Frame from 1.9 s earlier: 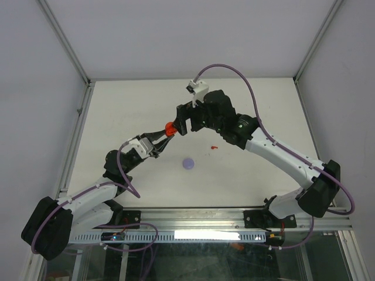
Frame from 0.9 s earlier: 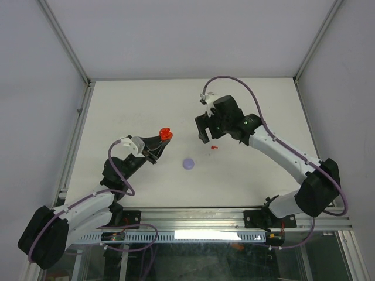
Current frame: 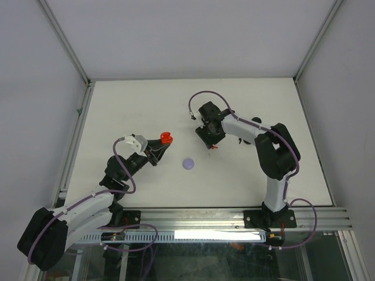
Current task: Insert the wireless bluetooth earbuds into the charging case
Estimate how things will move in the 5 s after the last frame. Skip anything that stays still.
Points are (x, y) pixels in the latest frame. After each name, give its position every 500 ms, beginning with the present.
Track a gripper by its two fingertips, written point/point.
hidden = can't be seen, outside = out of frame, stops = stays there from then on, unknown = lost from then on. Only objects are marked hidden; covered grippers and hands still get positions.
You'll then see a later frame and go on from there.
red charging case: (166, 138) (167, 139) (167, 139) (167, 138) (167, 137) (168, 133) (170, 128) (170, 126) (170, 126) (169, 125) (168, 123)
red earbud: (214, 148) (214, 148) (214, 148) (214, 148) hidden hidden (179, 122) (175, 124) (172, 125) stops
robot's left gripper: (166, 140)/(169, 143) (167, 141)/(169, 143) (167, 141)/(169, 143) (167, 141)/(170, 144) (167, 140)/(170, 143) (168, 134)/(171, 137) (170, 128)/(173, 131) (172, 127)/(175, 131) (171, 126)/(174, 130) (171, 126)/(174, 130) (169, 124)/(172, 127)
robot's right gripper: (209, 147)/(215, 143) (212, 150)/(216, 147) (212, 149)/(215, 146) (212, 148)/(214, 147) (210, 141)/(211, 140) (199, 119)/(200, 117) (183, 120)/(185, 119) (173, 124)/(174, 122) (170, 126)/(171, 125) stops

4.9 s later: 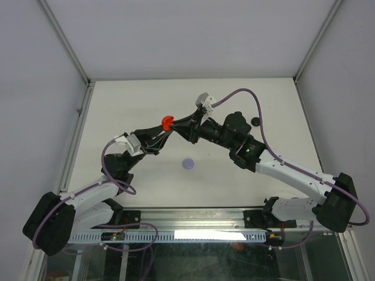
red charging case: (168, 123) (168, 123) (168, 123) (168, 123) (168, 123) (168, 123) (169, 124) (170, 126) (173, 133) (176, 139) (177, 144)
robot's left gripper: (169, 124)/(172, 127) (169, 124)/(172, 128) (168, 124)/(171, 127) (169, 124)/(172, 127) (169, 125)/(172, 128) (170, 125)/(172, 128) (170, 126)/(173, 129) (172, 128)/(174, 131) (176, 138)/(178, 142) (179, 141)/(180, 145) (178, 142)/(179, 145)
robot's right gripper: (170, 126)/(171, 124) (169, 128)/(170, 126) (166, 133)/(172, 125) (164, 132)/(171, 124) (166, 132)/(174, 125) (168, 130)/(176, 122) (165, 136)/(172, 128) (164, 137)/(170, 129) (177, 132)/(184, 122) (175, 146)/(177, 136) (178, 148)/(179, 138)

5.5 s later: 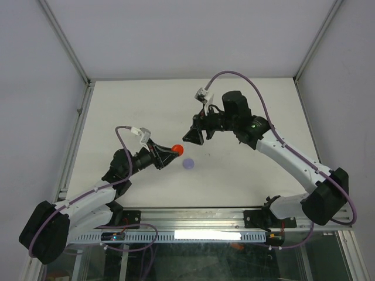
red charging case: (178, 150) (176, 161) (176, 169) stops
black charging case: hidden hidden hidden (248, 139) (248, 141) (249, 144) (249, 147) (247, 148) (245, 148) (243, 149) (239, 147)
robot's left gripper: (177, 151)/(178, 152) (173, 167)/(175, 167) (173, 169)/(180, 167) (159, 160)/(176, 158) (148, 139)/(168, 143) (142, 139)/(162, 143) stops
robot's right gripper: (183, 138)/(190, 129) (201, 138)/(213, 132) (207, 137)/(221, 131) (224, 133)/(239, 130) (239, 132)/(253, 132) (237, 130)/(249, 131) (238, 139)/(250, 140) (240, 144)/(254, 145) (239, 147)/(252, 146) (238, 151)/(249, 149) (236, 149)/(246, 146)

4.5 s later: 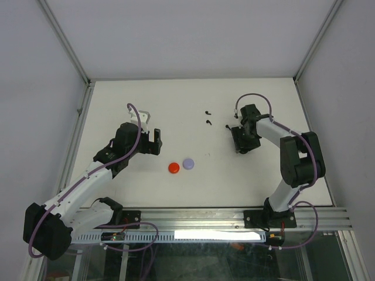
black charging case: (243, 149) (238, 147) (234, 145) (218, 135) (200, 125) (195, 127) (191, 128) (187, 130) (183, 134) (185, 138) (186, 142)
robot's left gripper: (141, 139)/(161, 143) (142, 139)/(162, 144) (150, 138)/(168, 142) (165, 137)/(179, 140) (182, 131)/(195, 135) (189, 127)/(199, 130) (193, 125)/(196, 126) (189, 132)/(191, 133) (184, 136)/(186, 139) (187, 141)/(188, 144) (187, 143)/(188, 147)
robot's right gripper: (238, 151)/(249, 149) (236, 149)/(246, 146) (231, 147)/(240, 145) (211, 130)/(220, 129) (196, 120)/(204, 121) (190, 121)/(197, 122) (189, 122)/(196, 122) (186, 122)/(197, 118) (190, 132)/(197, 120) (188, 144)/(191, 129) (188, 143)/(191, 130)

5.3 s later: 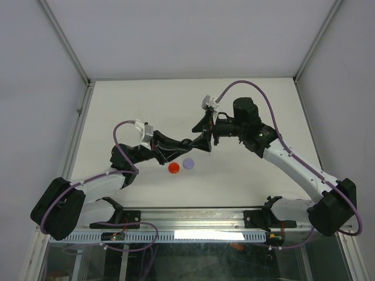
black charging case: (187, 144) (185, 144) (180, 139) (174, 138) (173, 138) (173, 139) (174, 140) (174, 139) (173, 135) (174, 129) (174, 127)
black earbud: (240, 140) (240, 140) (240, 140) (240, 140) (240, 140) (240, 140) (240, 140) (234, 130) (212, 117) (200, 118) hidden
robot's left gripper: (188, 146)/(188, 149) (187, 148)/(188, 152) (179, 141)/(180, 144) (173, 139)/(176, 141) (172, 140)/(174, 143) (174, 141)/(175, 144) (174, 142)/(176, 145) (174, 141)/(176, 144) (174, 137)/(176, 140) (175, 130)/(177, 133) (176, 128)/(177, 132)
robot's right gripper: (189, 144)/(192, 130) (189, 141)/(193, 128) (196, 129)/(205, 119) (223, 128)/(235, 125) (237, 136)/(244, 135) (238, 140)/(244, 139) (239, 139)/(241, 139) (233, 127)/(235, 127) (212, 114)/(214, 113) (191, 118)/(193, 116) (178, 123)/(180, 121)

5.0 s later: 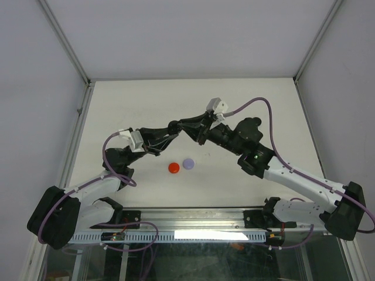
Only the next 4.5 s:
robot's left gripper: (176, 128)/(177, 132) (175, 128)/(177, 132) (175, 128)/(177, 132) (173, 126)/(175, 129) (172, 125)/(174, 128) (170, 123)/(172, 126) (169, 126)/(171, 129) (169, 130)/(171, 132) (171, 134)/(173, 137) (172, 134)/(174, 138)
robot's right gripper: (178, 123)/(179, 121) (171, 127)/(172, 125) (171, 126)/(173, 124) (171, 126)/(172, 124) (169, 126)/(171, 124) (167, 126)/(169, 124) (164, 132)/(170, 125) (172, 131)/(181, 118) (179, 128)/(189, 117) (178, 131)/(187, 119)

